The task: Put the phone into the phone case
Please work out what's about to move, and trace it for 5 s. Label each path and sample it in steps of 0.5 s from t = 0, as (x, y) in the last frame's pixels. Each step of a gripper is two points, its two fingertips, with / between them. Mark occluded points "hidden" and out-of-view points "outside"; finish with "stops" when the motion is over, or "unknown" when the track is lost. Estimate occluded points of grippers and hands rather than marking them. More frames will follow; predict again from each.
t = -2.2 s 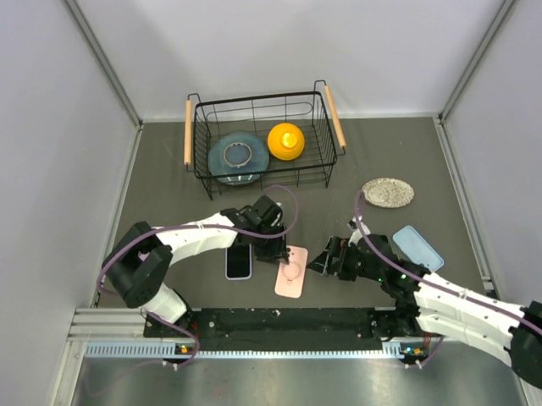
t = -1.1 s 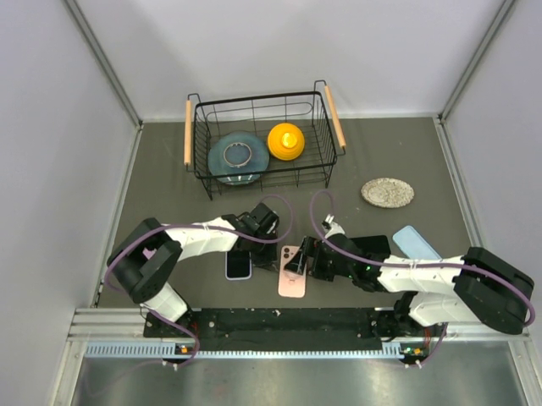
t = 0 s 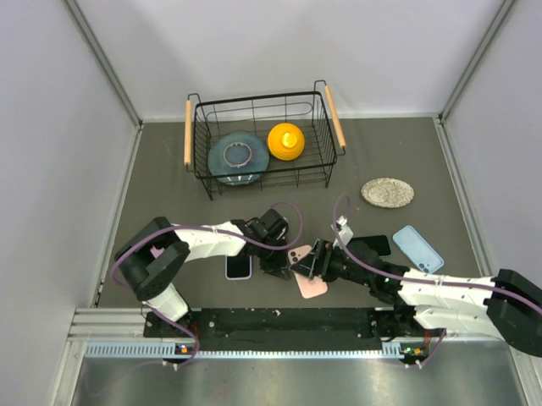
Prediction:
pink phone case: (307, 271) (307, 271) (304, 271) (299, 273) (293, 274) (287, 275) stops
robot's left gripper: (288, 277)/(288, 277) (290, 274)/(290, 274) (289, 276)/(289, 276) (289, 281)/(289, 281) (290, 279)/(290, 279) (269, 263)/(273, 262) (253, 243)/(279, 243) (244, 244)/(269, 246) (240, 257)/(264, 259) (241, 260)/(264, 261) (249, 263)/(269, 264)
robot's right gripper: (291, 267)/(304, 268) (306, 270)/(327, 269) (298, 267)/(314, 269) (295, 269)/(303, 274) (299, 268)/(304, 270) (306, 256)/(319, 261) (345, 228)/(370, 241) (368, 231)/(384, 255) (370, 230)/(378, 255) (367, 236)/(373, 261) (367, 238)/(371, 259)

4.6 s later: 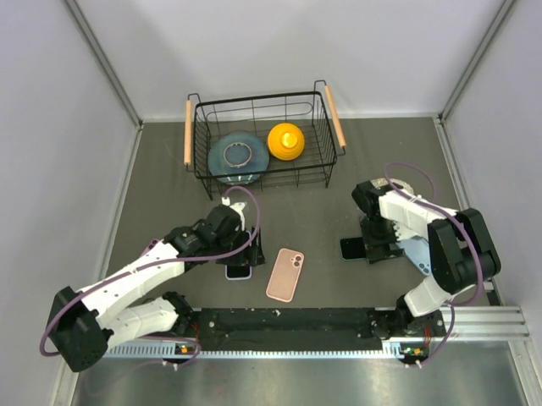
pink phone case: (285, 275) (285, 275) (286, 275) (287, 275) (288, 275) (291, 274) (292, 274) (292, 274) (292, 275) (295, 275) (298, 276)
black phone: (365, 248) (365, 248) (365, 248) (366, 249) (354, 254) (333, 262) (308, 266) (293, 266) (292, 271) stops
robot's left gripper: (241, 261)/(264, 262) (252, 264)/(270, 266) (262, 268)/(281, 272) (273, 267)/(275, 267) (277, 268)/(291, 267) (258, 246)/(278, 243) (234, 244)/(255, 240) (229, 245)/(250, 242) (228, 245)/(249, 242) (229, 245)/(250, 242) (237, 249)/(255, 246)
robot's right gripper: (367, 237)/(373, 262) (369, 240)/(372, 260) (368, 241)/(378, 259) (361, 242)/(377, 254) (348, 234)/(366, 242) (327, 245)/(344, 251) (298, 259)/(315, 265) (283, 259)/(300, 265) (285, 265)/(304, 271) (285, 265)/(307, 271) (286, 264)/(309, 270)

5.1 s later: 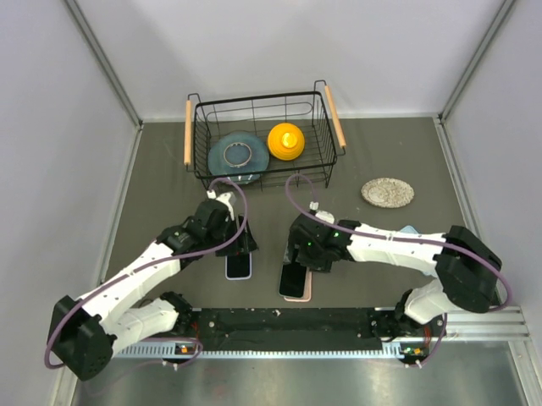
pink phone case: (298, 276) (298, 276) (298, 276) (297, 276) (296, 276) (296, 276) (296, 276) (296, 276) (286, 267) (289, 251) (292, 255)
black phone: (294, 272) (294, 272) (296, 273) (297, 274) (296, 275) (296, 275) (296, 275) (296, 275) (286, 266) (289, 251) (292, 255)
robot's left gripper: (240, 249)/(257, 247) (265, 264)/(277, 263) (281, 275)/(288, 275) (284, 279)/(289, 279) (282, 279)/(288, 278) (284, 280)/(287, 279) (285, 280)/(288, 280) (285, 280)/(287, 280) (281, 267)/(295, 266) (265, 245)/(280, 244) (270, 245)/(281, 246)
robot's right gripper: (286, 262)/(309, 268) (298, 276)/(320, 279) (292, 276)/(311, 279) (293, 276)/(309, 279) (292, 274)/(308, 278) (293, 272)/(308, 276) (294, 272)/(306, 276) (294, 274)/(301, 277) (291, 268)/(291, 268) (294, 253)/(294, 253) (297, 257)/(297, 257)

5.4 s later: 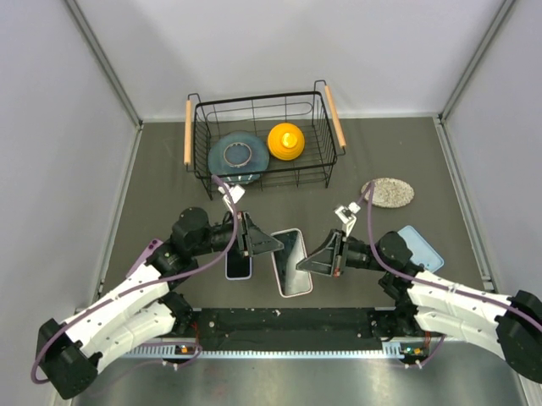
pink phone case: (291, 262) (292, 269) (293, 274) (294, 276) (292, 276) (289, 272) (285, 266) (282, 260) (278, 258) (274, 258) (272, 258)
black phone: (291, 262) (292, 269) (293, 274) (294, 276) (292, 276) (289, 272) (285, 266) (282, 260) (278, 258) (274, 258) (272, 258)
robot's left gripper: (281, 243)/(283, 244) (288, 249)/(288, 249) (289, 256)/(290, 256) (289, 257)/(290, 257) (290, 255)/(290, 256) (283, 254)/(284, 254) (281, 244)/(282, 244) (276, 240)/(276, 239) (269, 239)/(269, 238) (266, 237)/(267, 237) (248, 235)/(264, 228)
robot's right gripper: (297, 264)/(297, 263) (292, 256)/(293, 253) (294, 244)/(295, 242) (297, 246)/(297, 246) (298, 246)/(299, 245) (293, 254)/(294, 254) (293, 254)/(293, 254) (292, 256)/(292, 256) (286, 265)/(287, 266) stops

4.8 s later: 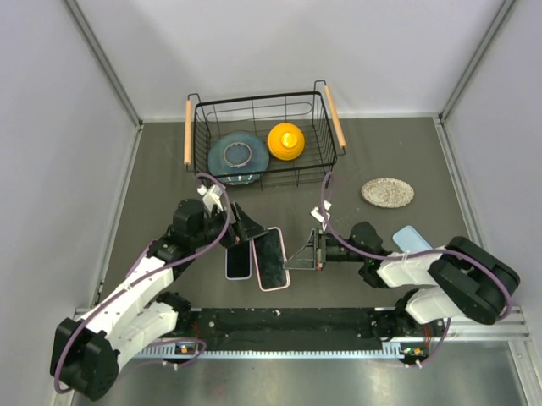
purple phone: (148, 262) hidden hidden hidden hidden hidden (148, 262) (148, 262) (150, 263) (165, 276) (166, 277)
robot's left gripper: (253, 235)/(267, 229) (233, 227)/(253, 221) (222, 229)/(244, 224) (219, 232)/(241, 225) (209, 238)/(231, 227) (161, 249)/(181, 226) (130, 255)/(135, 234) (128, 261)/(134, 246) (133, 274)/(138, 257) (156, 279)/(167, 257) (156, 280)/(156, 280)
robot's right gripper: (283, 265)/(283, 265) (286, 265)/(286, 265) (289, 264)/(289, 264) (288, 263)/(288, 263) (287, 261)/(289, 262) (286, 253)/(298, 259) (305, 248)/(319, 249) (311, 252)/(326, 253) stops

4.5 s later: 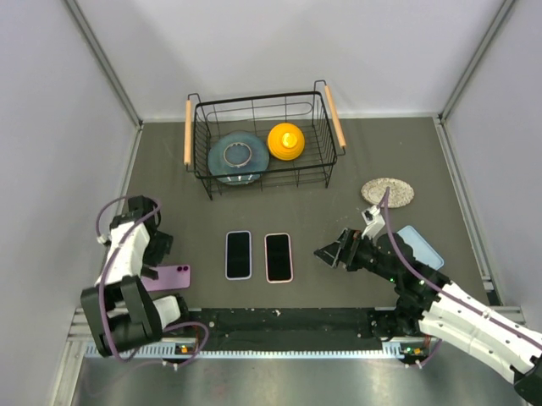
purple phone: (166, 277) (166, 277) (166, 277) (166, 277) (166, 277) (178, 262) (191, 248) (191, 248) (200, 248) stops
robot's left gripper: (155, 278)/(166, 255) (156, 280)/(156, 280) (144, 289)/(144, 289) (133, 299)/(133, 299) (141, 298)/(141, 298) (156, 280)/(156, 280) (172, 243)/(172, 243) (172, 242)/(172, 242) (188, 242)/(188, 242) (183, 250)/(183, 250) (188, 254)/(188, 254)
robot's right gripper: (315, 252)/(330, 252) (314, 252)/(330, 253) (315, 253)/(331, 253) (315, 254)/(332, 254) (315, 254)/(332, 254) (314, 255)/(332, 254) (284, 249)/(303, 246) (212, 233)/(233, 229) (205, 246)/(226, 241) (198, 247)/(218, 243) (187, 242)/(207, 237)

